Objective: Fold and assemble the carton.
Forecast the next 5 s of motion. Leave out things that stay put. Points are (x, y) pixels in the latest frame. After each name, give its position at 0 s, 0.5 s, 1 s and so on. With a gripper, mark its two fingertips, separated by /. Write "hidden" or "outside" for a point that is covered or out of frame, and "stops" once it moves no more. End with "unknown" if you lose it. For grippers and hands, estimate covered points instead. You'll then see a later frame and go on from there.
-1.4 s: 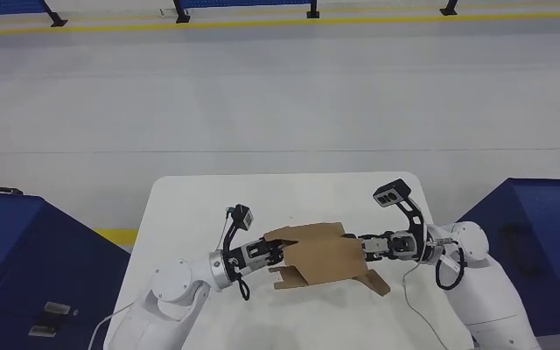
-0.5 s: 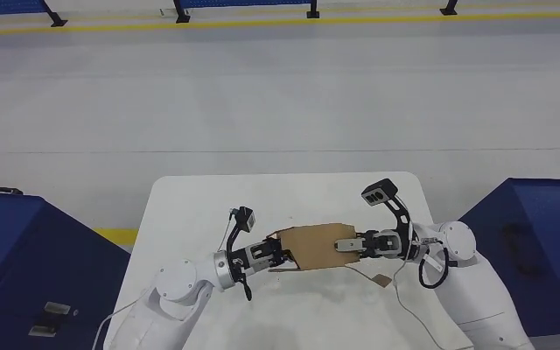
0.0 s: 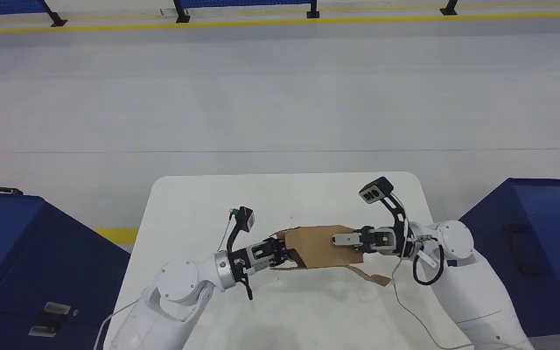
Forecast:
brown cardboard carton: (321, 248) (325, 239) (329, 230) (334, 217) (345, 203) (348, 225) (350, 228) (349, 227) (350, 227) (350, 228) (351, 218)
robot's left gripper: (304, 240)/(304, 240) (304, 241)/(304, 240) (287, 242)/(286, 223) (286, 242)/(282, 219) (275, 242)/(268, 215) (271, 236)/(272, 214) (294, 244)/(302, 226) (295, 246)/(304, 220) (299, 251)/(309, 224) (296, 250)/(303, 223) (295, 249)/(303, 222)
robot's right gripper: (334, 239)/(324, 242) (330, 237)/(329, 238) (336, 215)/(335, 215) (345, 200)/(345, 200) (351, 189)/(350, 189) (360, 214)/(359, 214) (355, 219)/(355, 220) (354, 215)/(353, 216) (348, 218)/(348, 218) (352, 214)/(351, 214) (355, 212)/(354, 213)

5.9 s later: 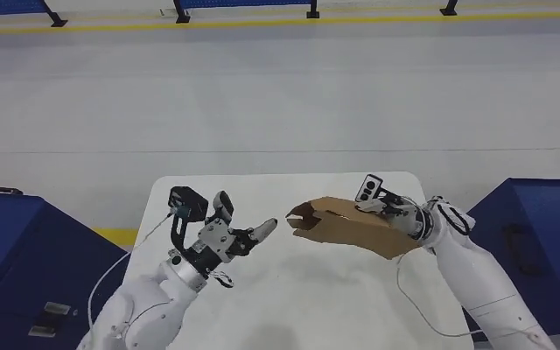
brown cardboard carton: (352, 225) (345, 237) (340, 246) (332, 245) (325, 245) (324, 242) (324, 238) (325, 234) (325, 230) (325, 226) (328, 225)
robot's left gripper: (233, 195)/(280, 225) (217, 179)/(277, 224) (246, 189)/(302, 245) (254, 190)/(309, 248) (248, 192)/(305, 246) (239, 187)/(299, 240) (241, 183)/(299, 236) (212, 175)/(276, 215) (219, 194)/(278, 241) (238, 195)/(293, 244) (246, 193)/(298, 238)
robot's right gripper: (355, 207)/(354, 208) (343, 216)/(342, 217) (337, 230)/(337, 231) (325, 238)/(325, 239) (321, 236)/(321, 236) (318, 240)/(317, 241) (316, 237)/(316, 238) (327, 222)/(326, 223) (333, 210)/(333, 211) (325, 217)/(325, 218) (328, 219)/(327, 219)

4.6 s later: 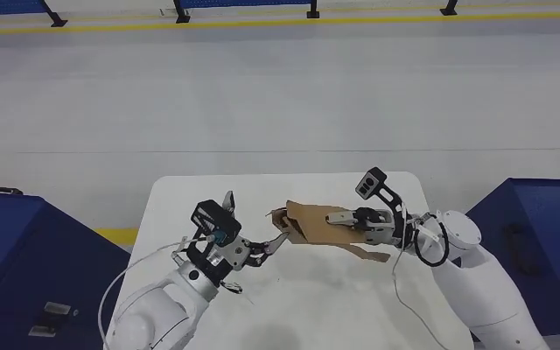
brown cardboard carton: (325, 226) (329, 225) (334, 222) (334, 224) (328, 232) (331, 225) (332, 228) (327, 234) (325, 238) (338, 230) (345, 229)
robot's left gripper: (238, 193)/(292, 239) (247, 194)/(299, 238) (242, 192)/(297, 235) (231, 193)/(293, 241) (242, 191)/(302, 235) (237, 191)/(297, 232) (230, 200)/(286, 236) (243, 198)/(296, 235) (256, 200)/(308, 242) (236, 194)/(292, 234) (245, 204)/(301, 253)
robot's right gripper: (325, 218)/(324, 218) (329, 217)/(329, 218) (336, 212)/(336, 213) (333, 215)/(332, 216) (328, 225)/(327, 225) (330, 221)/(330, 221) (332, 224)/(332, 224) (327, 227)/(327, 227) (325, 230)/(324, 230) (338, 219)/(338, 219) (344, 216)/(344, 216)

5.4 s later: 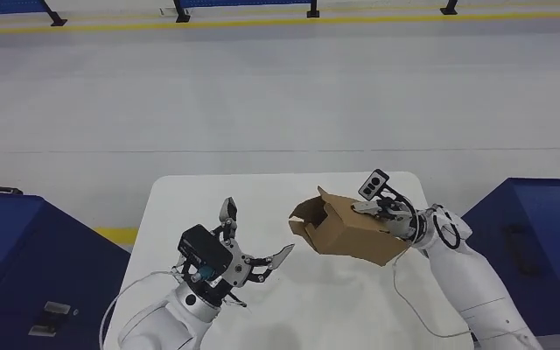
brown cardboard carton: (350, 227) (353, 228) (350, 235) (349, 238) (349, 240) (348, 242) (349, 240) (350, 229) (348, 225) (346, 222) (339, 228)
robot's left gripper: (239, 199)/(298, 251) (228, 198)/(285, 242) (245, 196)/(302, 244) (255, 195)/(310, 243) (255, 195)/(309, 239) (258, 199)/(310, 239) (257, 199)/(310, 240) (236, 196)/(287, 221) (267, 225)/(291, 231) (287, 230)/(305, 228) (285, 219)/(319, 214)
robot's right gripper: (350, 207)/(350, 208) (355, 205)/(354, 206) (347, 215)/(346, 215) (344, 218)/(343, 219) (341, 219)/(340, 220) (337, 220)/(337, 221) (337, 221)/(336, 222) (347, 211)/(347, 212) (349, 210)/(348, 210) (346, 206)/(345, 206) (337, 219)/(336, 219)

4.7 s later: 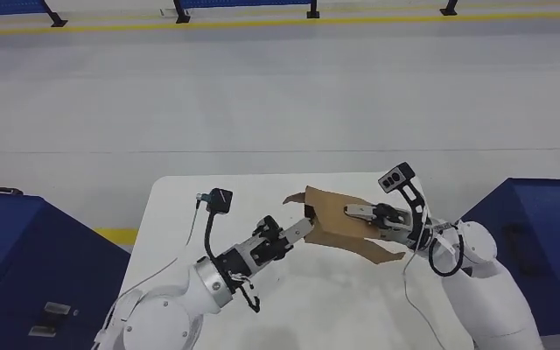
brown cardboard carton: (345, 220) (339, 230) (343, 227) (344, 225) (348, 226) (353, 229) (358, 233) (361, 235) stops
robot's left gripper: (283, 223)/(313, 223) (283, 216)/(318, 206) (276, 217)/(309, 202) (279, 219)/(313, 203) (287, 218)/(317, 204) (263, 202)/(282, 191) (286, 216)/(318, 210) (294, 226)/(328, 225) (299, 230)/(335, 232) (301, 234)/(339, 236) (297, 232)/(331, 234)
robot's right gripper: (343, 208)/(342, 208) (337, 220)/(336, 220) (342, 217)/(341, 217) (339, 215)/(339, 215) (353, 210)/(352, 211) (364, 207)/(363, 207) (359, 216)/(358, 217) stops

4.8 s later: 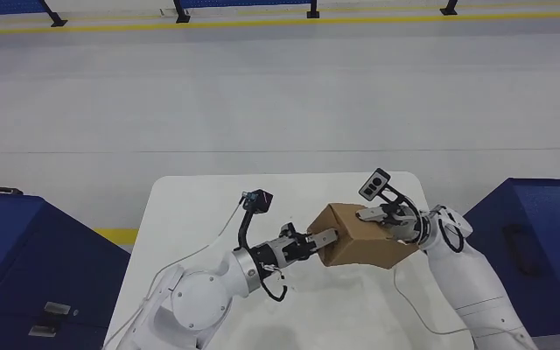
brown cardboard carton: (361, 235) (362, 237) (363, 239) (363, 240) (358, 239) (349, 244) (345, 262) (333, 260) (321, 257) (317, 256) (317, 255)
robot's left gripper: (302, 231)/(339, 233) (285, 230)/(318, 232) (293, 234)/(328, 232) (292, 229)/(326, 228) (282, 216)/(306, 216) (243, 176)/(262, 185) stops
robot's right gripper: (356, 215)/(355, 216) (356, 216)/(355, 216) (357, 220)/(356, 220) (359, 220)/(358, 220) (354, 214)/(353, 215) (337, 220)/(337, 221) (328, 241)/(328, 242) (330, 241)/(330, 242) (325, 200)/(332, 251) (341, 177)/(345, 211) (344, 170)/(344, 203)

